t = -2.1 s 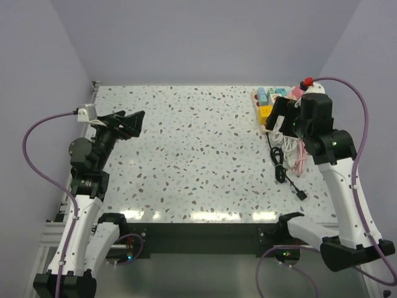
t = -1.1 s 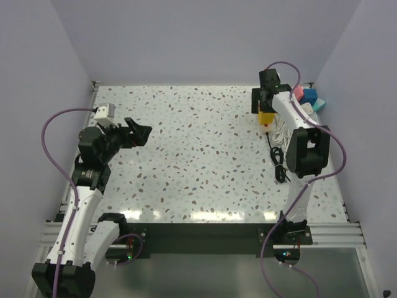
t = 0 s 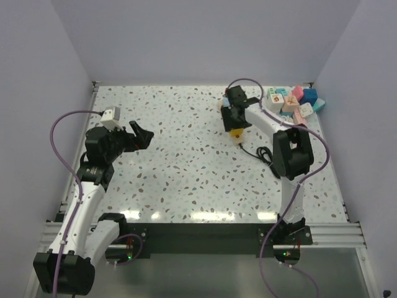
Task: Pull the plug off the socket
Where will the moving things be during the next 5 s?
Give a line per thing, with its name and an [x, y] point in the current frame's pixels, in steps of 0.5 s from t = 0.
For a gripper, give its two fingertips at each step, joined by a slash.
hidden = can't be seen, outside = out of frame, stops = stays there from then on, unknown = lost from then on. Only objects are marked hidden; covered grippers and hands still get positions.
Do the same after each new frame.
beige power strip with red sockets: [231, 122] [195, 151] [195, 151] [195, 150] [193, 152] [189, 156] [189, 156] [189, 156] [200, 151] [199, 151] [190, 151]
yellow cube adapter: [235, 128] [202, 156] [202, 155] [202, 155] [200, 156] [198, 160] [197, 160] [197, 161] [210, 158] [215, 157] [232, 149]
teal plug: hidden [190, 136] [191, 136] hidden hidden [188, 142] [188, 142] [189, 142] [203, 137] [204, 137] [197, 139]
light blue plug: [227, 102] [185, 130] [186, 129] [185, 129] [185, 131] [185, 134] [186, 134] [188, 135] [201, 128] [202, 129] [195, 130]
robot's left gripper: [134, 135]/[152, 133] [139, 145]/[156, 141] [147, 148]/[164, 144] [149, 151]/[165, 147] [162, 155]/[176, 152] [176, 155]/[191, 147] [182, 157]/[191, 152] [185, 156]/[192, 152] [196, 149]/[202, 147] [198, 150]/[204, 148] [181, 151]/[187, 148]
robot's right gripper: [228, 131]/[241, 128] [198, 161]/[210, 155] [192, 153]/[208, 146] [193, 155]/[207, 147] [194, 154]/[205, 150] [189, 159]/[201, 158] [188, 159]/[199, 158] [190, 159]/[201, 159] [203, 155]/[214, 155] [205, 157]/[215, 158] [227, 139]/[237, 140]

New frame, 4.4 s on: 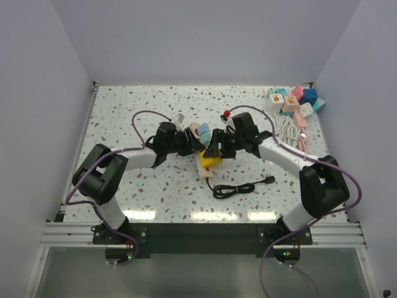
beige power strip with red sockets: [201, 151] [192, 151] [183, 151] [178, 149] [160, 148] [160, 155] [163, 156] [165, 156] [167, 155] [175, 158] [178, 159]
yellow cube adapter: [212, 158] [229, 150] [246, 143] [251, 148] [229, 162] [205, 126] [200, 113] [202, 110] [210, 111] stops
teal plug: [205, 137] [198, 139] [191, 140] [186, 138] [168, 138] [169, 145] [172, 147] [175, 147] [176, 147] [184, 149] [187, 150]
light blue plug: [203, 129] [196, 130] [189, 131] [185, 128] [168, 128] [169, 135] [172, 137] [175, 137] [177, 137] [185, 140] [188, 141]
robot's left gripper: [198, 149]/[204, 147] [192, 147]/[198, 145] [178, 150]/[184, 148] [178, 147]/[184, 145] [159, 147]/[165, 146] [159, 154]/[164, 153] [163, 154]/[168, 153] [165, 155]/[170, 153] [166, 154]/[171, 152] [174, 156]/[179, 155] [178, 157]/[183, 156]
robot's right gripper: [205, 156]/[215, 157] [218, 146]/[227, 147] [241, 138]/[254, 140] [246, 142]/[260, 143] [221, 159]/[234, 159] [197, 132]/[208, 134] [198, 100]/[206, 107] [197, 103]/[206, 112] [209, 118]/[224, 126] [186, 142]/[200, 147] [182, 152]/[187, 153]

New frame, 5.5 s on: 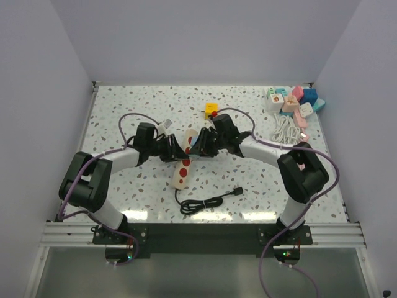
beige power strip with red sockets: [185, 159] [188, 155] [182, 149] [170, 148] [170, 150] [172, 152] [178, 156] [182, 158] [183, 161] stops
yellow cube adapter: [211, 111] [211, 111] [211, 111] [211, 111] [210, 110] [198, 106] stops
teal plug: [195, 151] [199, 147] [209, 144] [218, 137] [221, 117] [217, 112] [217, 112] [217, 112] hidden hidden hidden
light blue plug: [196, 142] [199, 137] [192, 131] [178, 130] [179, 132] [183, 134] [190, 138] [194, 142] [195, 144] [194, 147] [204, 148]
robot's left gripper: [182, 158]/[187, 157] [185, 154]/[189, 152] [172, 145]/[177, 143] [168, 147]/[174, 144] [169, 150]/[174, 147] [169, 150]/[174, 148] [177, 155]/[182, 153] [182, 157]/[187, 156] [183, 158]/[188, 156] [184, 155]/[193, 153] [188, 156]/[192, 155]
robot's right gripper: [191, 153]/[195, 155] [194, 149]/[198, 151] [211, 145]/[215, 147] [223, 130]/[227, 133] [218, 117]/[222, 120] [213, 109]/[226, 120] [204, 126]/[219, 134] [190, 137]/[201, 142] [192, 139]/[196, 141] [189, 143]/[193, 144] [193, 144]/[197, 146]

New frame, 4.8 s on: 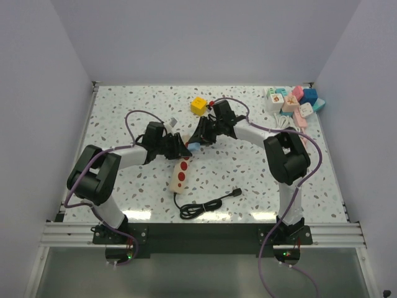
beige power strip with red sockets: [182, 164] [179, 161] [176, 157] [157, 144] [149, 140] [140, 136] [131, 132] [129, 131] [108, 112] [105, 108] [105, 108]
light blue plug: [194, 147] [220, 149] [228, 145] [223, 123] stops
robot's left gripper: [186, 156]/[191, 154] [186, 154]/[191, 152] [178, 150]/[183, 148] [159, 138]/[165, 136] [134, 122]/[140, 120] [119, 118]/[134, 114] [124, 135]/[140, 130] [127, 147]/[136, 145] [101, 127]/[112, 125] [101, 120]/[111, 118] [97, 115]/[114, 111]
robot's right gripper: [189, 143]/[193, 145] [214, 145]/[217, 147] [225, 141]/[228, 144] [222, 119]/[225, 122] [218, 111]/[230, 123] [226, 118]/[241, 128] [229, 132]/[246, 140] [229, 137]/[246, 145] [228, 139]/[245, 147] [228, 133]/[245, 141] [228, 132]/[245, 140]

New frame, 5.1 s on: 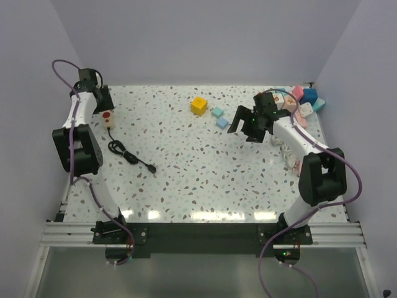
white power strip: [273, 102] [273, 102] [273, 102] [273, 102] [273, 102] [273, 102] [273, 102] [257, 114] [223, 150] [192, 162] [192, 163]
white cube adapter: [275, 101] [275, 101] [275, 101] [275, 101] [275, 101] [275, 101] [275, 101] [255, 115] [222, 152] [194, 166] [194, 166]
green plug: [271, 91] [271, 91] [271, 91] [271, 91] [271, 91] [271, 91] [271, 91] hidden [225, 141] [189, 156] hidden
robot's left gripper: [101, 112]/[112, 109] [150, 146]/[150, 146] [136, 160]/[136, 160] [106, 169]/[106, 169] [93, 164]/[93, 164] [133, 150]/[133, 150] [140, 160]/[140, 160] [142, 159]/[142, 159] [144, 159]/[144, 159] [148, 161]/[148, 161] [147, 161]/[148, 161]
robot's right gripper: [229, 132]/[246, 140] [233, 140]/[251, 147] [234, 143]/[252, 150] [235, 143]/[253, 151] [244, 142]/[263, 150] [274, 119]/[292, 130] [271, 131]/[280, 136] [249, 149]/[252, 150] [223, 194]/[226, 194] [199, 198]/[219, 194] [185, 172]/[204, 162]

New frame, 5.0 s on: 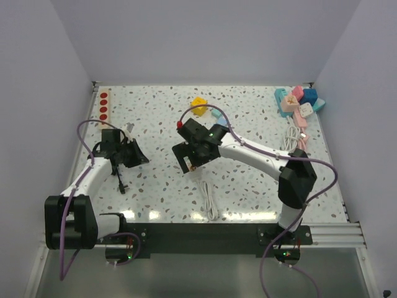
teal plug: [217, 112] [217, 112] [217, 112] [217, 112] [217, 112] [217, 112] [217, 112] [217, 112] hidden [224, 107] [224, 107]
light blue plug: [222, 124] [222, 124] [222, 124] [222, 124] [222, 124] [222, 124] hidden hidden [229, 122] hidden [231, 120]
white power strip: [192, 163] [191, 163] [188, 164] [184, 165] [182, 165] stops
white cube adapter: [194, 166] hidden [195, 165] [193, 166] [192, 166] [199, 162] [215, 150] [219, 125] [213, 112] [216, 114] hidden
robot's left gripper: [147, 161]/[148, 161] [147, 164]/[153, 161] [161, 160]/[170, 155] [171, 156]/[181, 150] [179, 154]/[185, 151] stops
robot's right gripper: [185, 171]/[204, 162] [189, 174]/[200, 168] [191, 171]/[202, 168] [185, 171]/[196, 170] [184, 171]/[194, 171] [190, 168]/[200, 168] [206, 160]/[217, 159] [212, 125]/[222, 129] [206, 107]/[219, 117] [209, 121]/[225, 128] [187, 157]/[199, 160]

